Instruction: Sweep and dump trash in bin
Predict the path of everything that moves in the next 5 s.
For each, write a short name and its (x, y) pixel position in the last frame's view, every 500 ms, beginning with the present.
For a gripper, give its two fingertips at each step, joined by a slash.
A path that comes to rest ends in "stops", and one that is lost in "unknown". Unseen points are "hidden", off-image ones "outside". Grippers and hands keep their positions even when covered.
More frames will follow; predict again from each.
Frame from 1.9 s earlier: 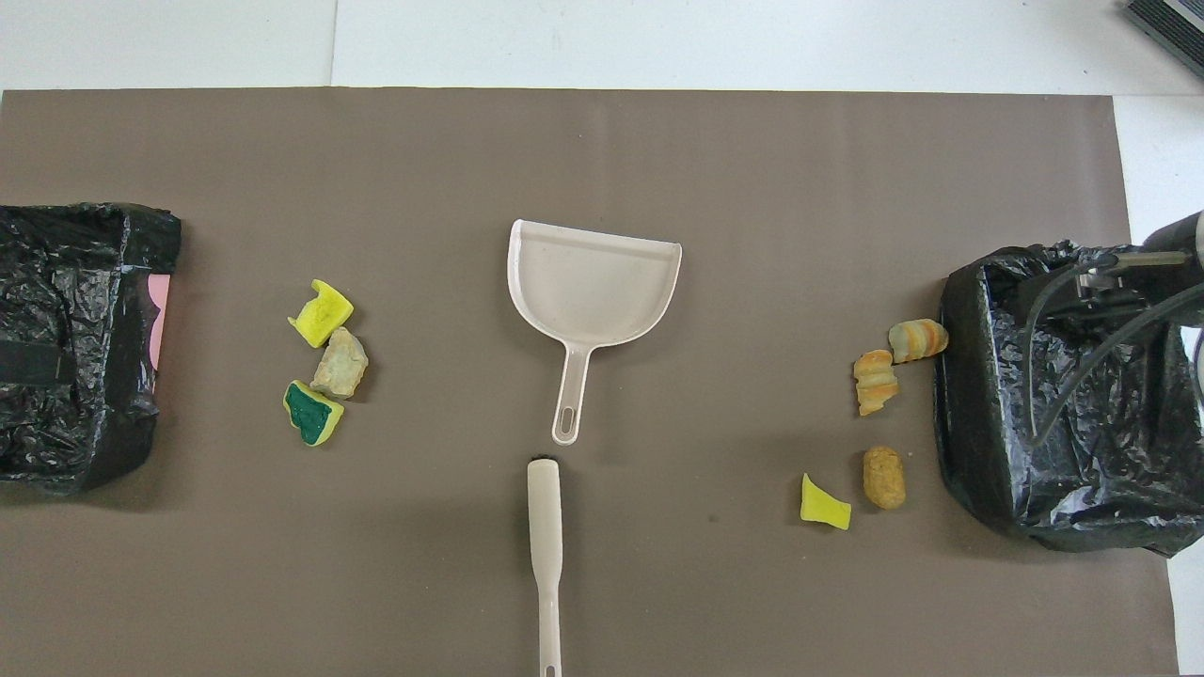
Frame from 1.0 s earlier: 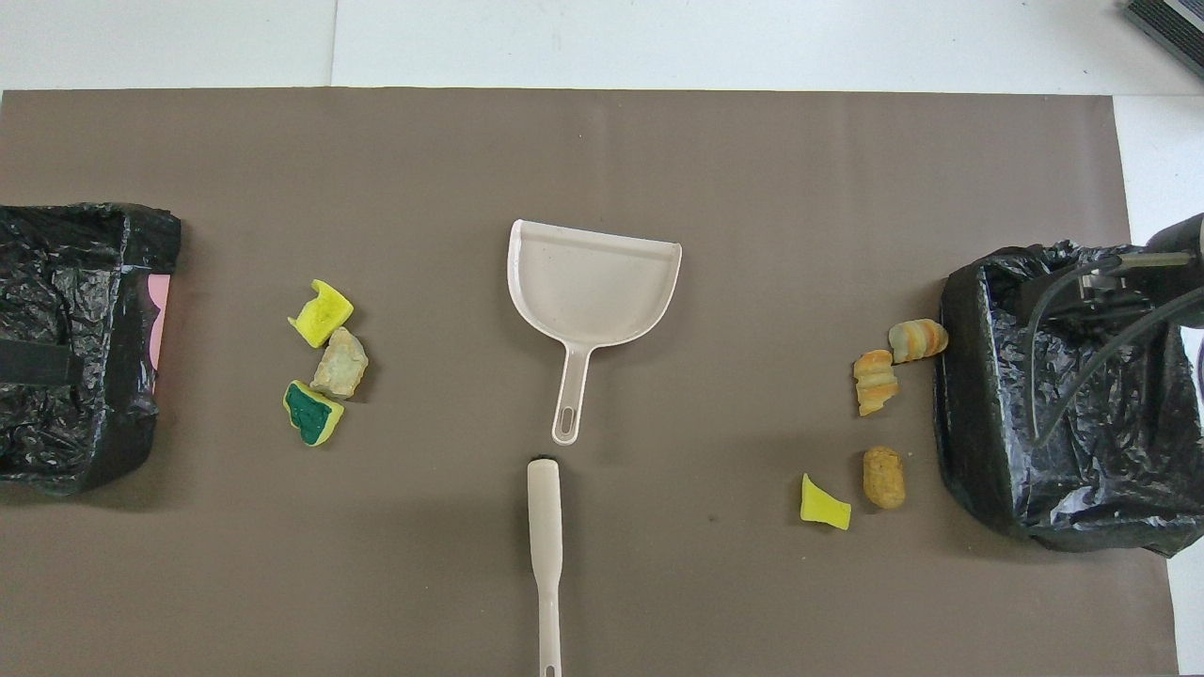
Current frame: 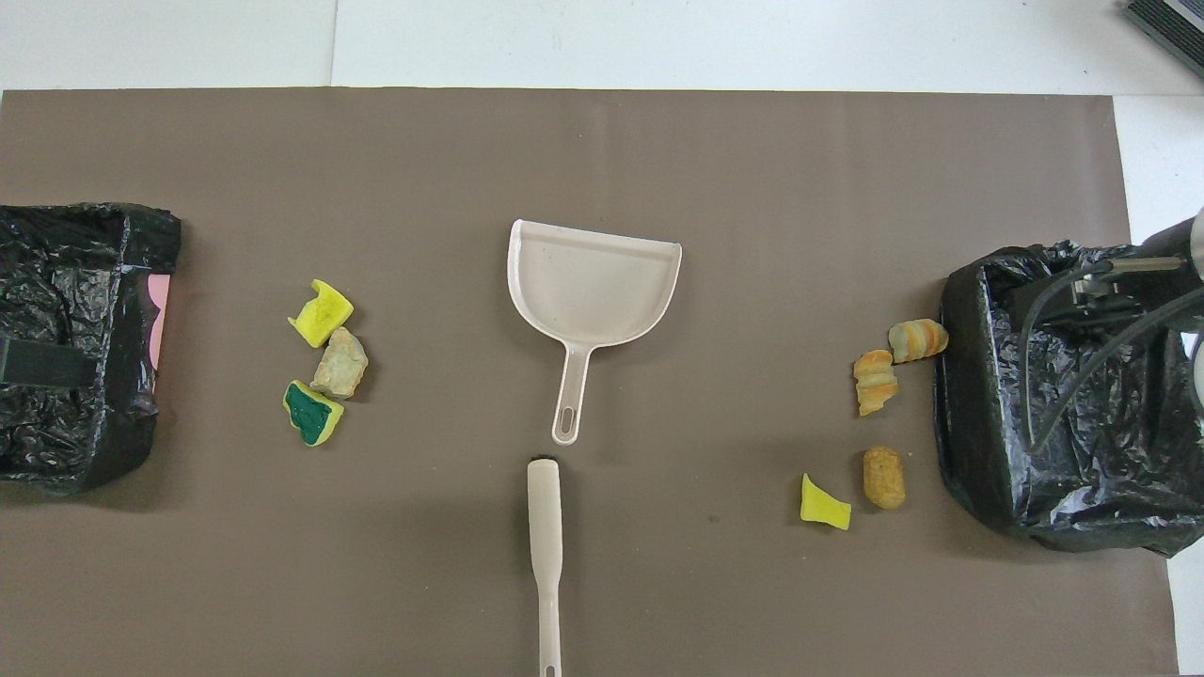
beige dustpan: (591, 307) (591, 307) (591, 307) (591, 307) (591, 307) (591, 307) (594, 308) (606, 298) (653, 260) (690, 245) (726, 289)
robot's left gripper: (79, 371)/outside (80, 370)/outside (84, 373)/outside (93, 376)/outside (139, 382)/(26, 378) (138, 381)/(25, 378) (138, 381)/(26, 379) (138, 381)/(26, 378) (140, 382)/(28, 380) (309, 400)/(211, 399) (461, 467)/(372, 469)
robot's right gripper: (1115, 319)/(1017, 319) (1085, 328)/(988, 332) (960, 339)/(869, 332) (779, 321)/(699, 316) (642, 360)/(571, 347) (613, 370)/(548, 357) (604, 379)/(561, 371) (599, 373)/(577, 369) (681, 321)/(656, 320) (754, 316)/(732, 324) (810, 314)/(799, 334)

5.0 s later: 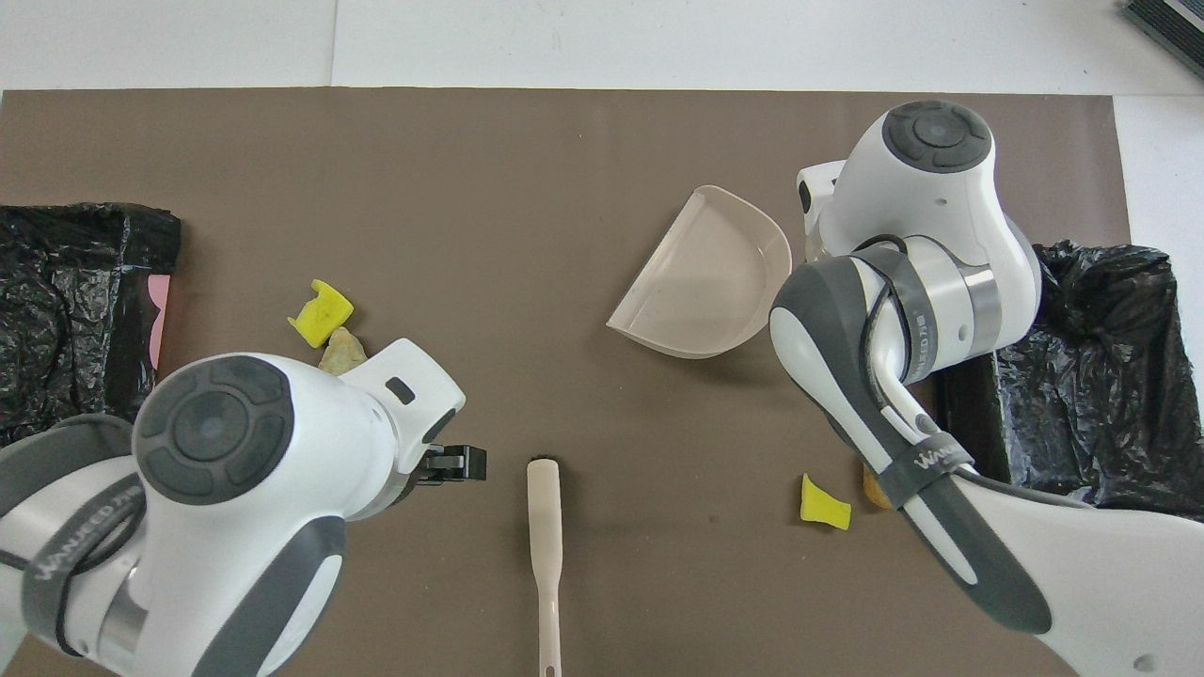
beige dustpan: (726, 288) (726, 344) (703, 377) (694, 371) (704, 367) (709, 372) (704, 376) (643, 422) (621, 433) (617, 433) (607, 433)
beige hand brush: (546, 566) (546, 566) (546, 566) (546, 566) (546, 566) (553, 566) (525, 554) (436, 474) (299, 398) (221, 354) (265, 383)
robot's left gripper: (459, 466)/(370, 468) (546, 535)/(467, 542) (575, 590)/(501, 594) (590, 632)/(516, 631) (579, 640)/(529, 640) (564, 637)/(543, 638) (542, 623)/(521, 625) (464, 545)/(442, 549) (305, 467)/(282, 469) (201, 419)/(180, 418) (257, 446)/(236, 444)
robot's right gripper: (810, 314)/(799, 333) (817, 332)/(816, 355) (791, 337)/(797, 361) (778, 333)/(782, 357) (785, 352)/(785, 377) (792, 356)/(791, 380) (787, 359)/(787, 383) (721, 396)/(724, 420) (696, 409)/(698, 433) (694, 409)/(696, 433) (684, 407)/(686, 431)

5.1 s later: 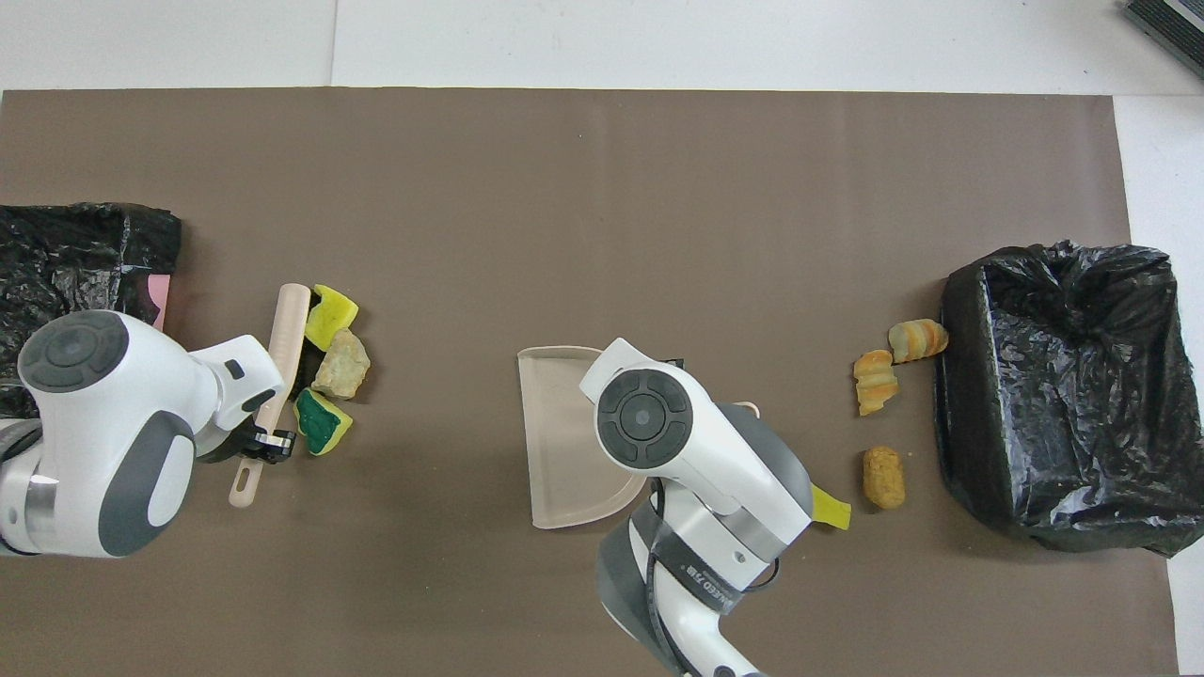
beige hand brush: (275, 389) (386, 437) (453, 474) (374, 474) (311, 482) (353, 506) (445, 480) (505, 465) (515, 467) (478, 476) (469, 488)
yellow sponge scrap: (327, 316) (446, 363) (520, 396) (512, 389) (506, 384) (506, 384) (513, 382) (553, 385) (568, 388) stops
pale bread chunk: (342, 365) (443, 419) (510, 445) (492, 440) (480, 436) (480, 436) (511, 447) (582, 436) hidden hidden hidden
green and yellow sponge scrap: (322, 421) (380, 459) hidden hidden (376, 465) (390, 466) (480, 476) (544, 460) (559, 458) (529, 460) (521, 467)
robot's left gripper: (269, 453)/(249, 450) (373, 497)/(354, 492) (460, 540)/(440, 534) (427, 541)/(404, 543) (333, 543)/(312, 553) (381, 563)/(361, 571) (475, 536)/(456, 540) (523, 522)/(503, 523) (536, 531)/(516, 529) (471, 536)/(449, 537) (473, 539)/(450, 540)

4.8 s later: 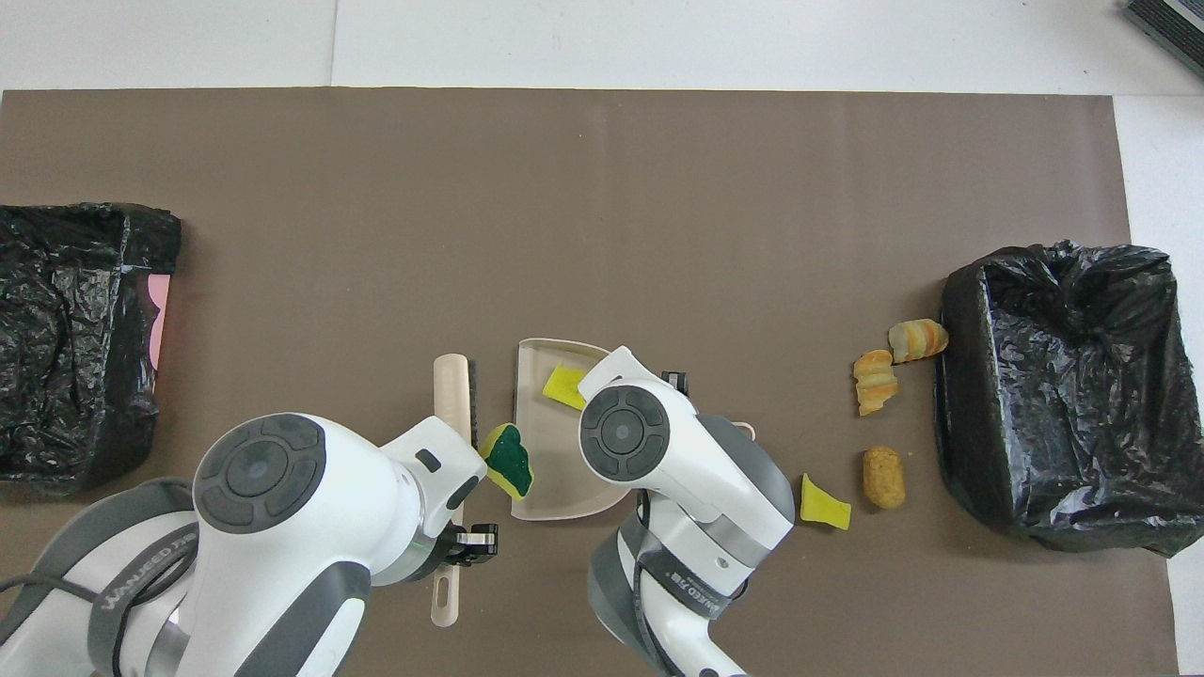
beige dustpan: (598, 431) (598, 431) (598, 431) (598, 431) (599, 428) (653, 392) (752, 350) (867, 324) (988, 310) (1113, 333) (1158, 379)
beige hand brush: (451, 481) (488, 495) (507, 526) (505, 561) (489, 559) (471, 532) (509, 513) (559, 527) (581, 545) stops
yellow sponge scrap: (568, 387) (568, 387) (569, 387) (570, 387) (571, 384) (627, 349) (725, 307) (840, 279) (961, 263) (1083, 286) (1129, 329)
pale bread chunk: hidden hidden hidden (609, 440) (609, 437) (665, 399) (766, 355) (883, 330) (1004, 318) (1124, 342) (1173, 382)
green and yellow sponge scrap: (506, 461) (537, 473) (556, 487) (563, 488) (574, 467) (633, 435) (736, 397) (851, 373) (969, 360) (1083, 380) (1138, 426)
robot's left gripper: (465, 553)/(442, 554) (496, 544)/(475, 546) (528, 594)/(507, 594) (513, 641)/(492, 640) (507, 643)/(484, 643) (475, 613)/(452, 616) (518, 580)/(496, 582) (589, 602)/(569, 602) (593, 611)/(573, 612) (593, 609)/(559, 610) (566, 545)/(496, 561)
robot's right gripper: (681, 418)/(680, 441) (681, 418)/(680, 441) (682, 417)/(682, 441) (683, 418)/(682, 441) (682, 417)/(682, 441) (734, 374)/(734, 398) (846, 320)/(850, 345) (971, 285)/(976, 311) (1110, 280)/(1113, 308) outside outside

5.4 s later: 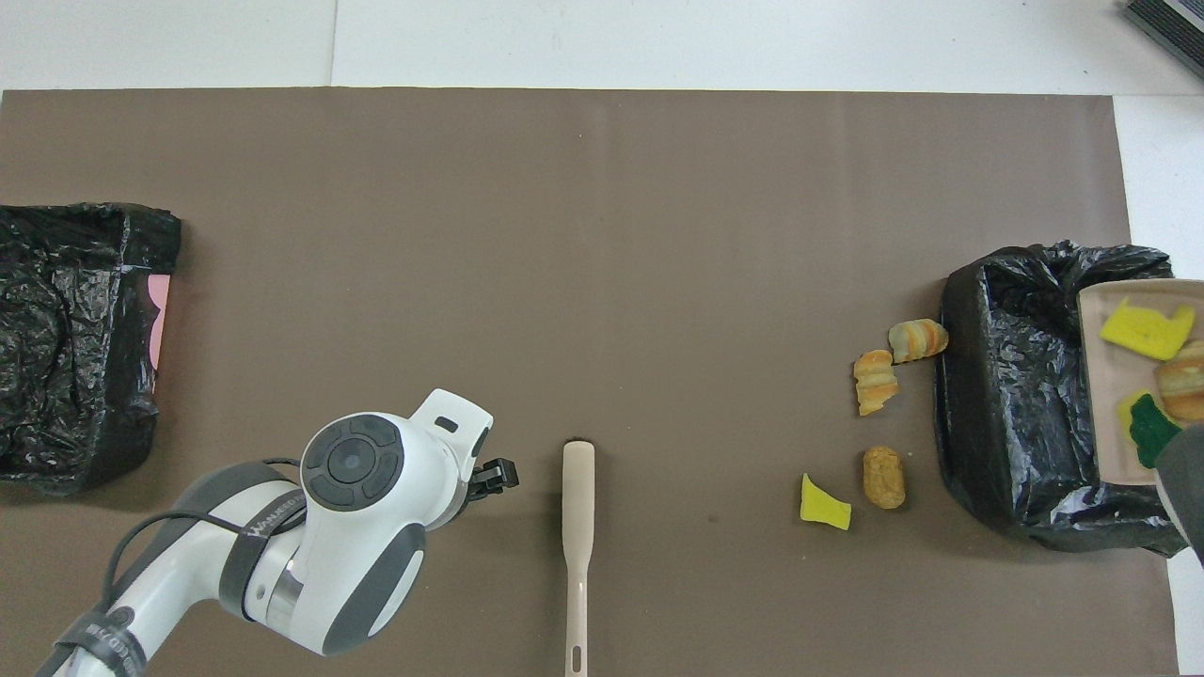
beige dustpan: (1181, 382) (1180, 396) (1185, 395) (1115, 381) (1015, 367) (891, 354) (780, 341) (691, 332) (607, 323) (587, 311) (587, 314)
yellow sponge scrap: (1148, 329) (1042, 334) (1038, 331) hidden hidden hidden (1038, 331) stops
pale bread chunk: (1187, 384) (1048, 409) (1036, 410) hidden hidden hidden hidden hidden (1037, 410) stops
green and yellow sponge scrap: (1151, 429) (1064, 465) (1057, 470) (1057, 470) (1057, 470) hidden hidden hidden (1057, 470) stops
robot's left gripper: (498, 485)/(429, 508) (416, 441)/(347, 464) (298, 414)/(222, 431) (211, 389)/(119, 401) (156, 360)/(49, 369) (104, 340)/outside (78, 362)/outside (88, 361)/outside (80, 341)/outside (77, 338)/outside (74, 330)/outside
robot's right gripper: outside outside outside outside (1164, 391)/(1157, 419) (1001, 391)/(989, 415) (860, 410)/(841, 427) (730, 415)/(706, 422) (621, 400)/(597, 399) (593, 379)/(569, 377) (618, 405)/(548, 401)

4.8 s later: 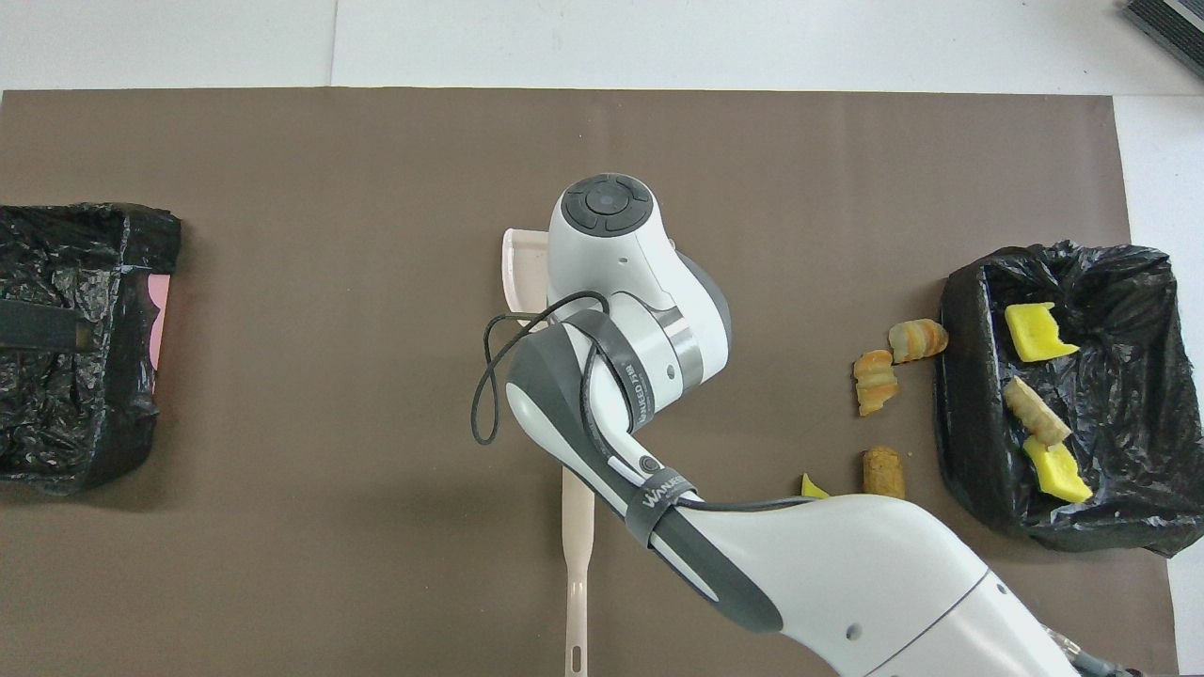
beige hand brush: (578, 553) (578, 553) hidden (578, 553) (578, 553) (581, 554) (626, 560) hidden hidden hidden (914, 427)
robot's left gripper: (77, 337)/outside (78, 328)/outside (80, 327)/outside (84, 328)/outside (98, 334)/outside (99, 334)/outside (142, 339)/(30, 339) (202, 337)/(94, 333) (384, 338)/(294, 329) (519, 363)/(441, 357) (604, 408)/(533, 400)
robot's right gripper: (605, 386)/(559, 382) (613, 447)/(539, 447) (595, 534)/(523, 536) (611, 598)/(541, 592) (603, 609)/(546, 606) (588, 612)/(569, 610) (628, 621)/(608, 618) (750, 581)/(728, 577) (835, 574)/(813, 568) (915, 544)/(892, 540) (944, 480)/(922, 479)

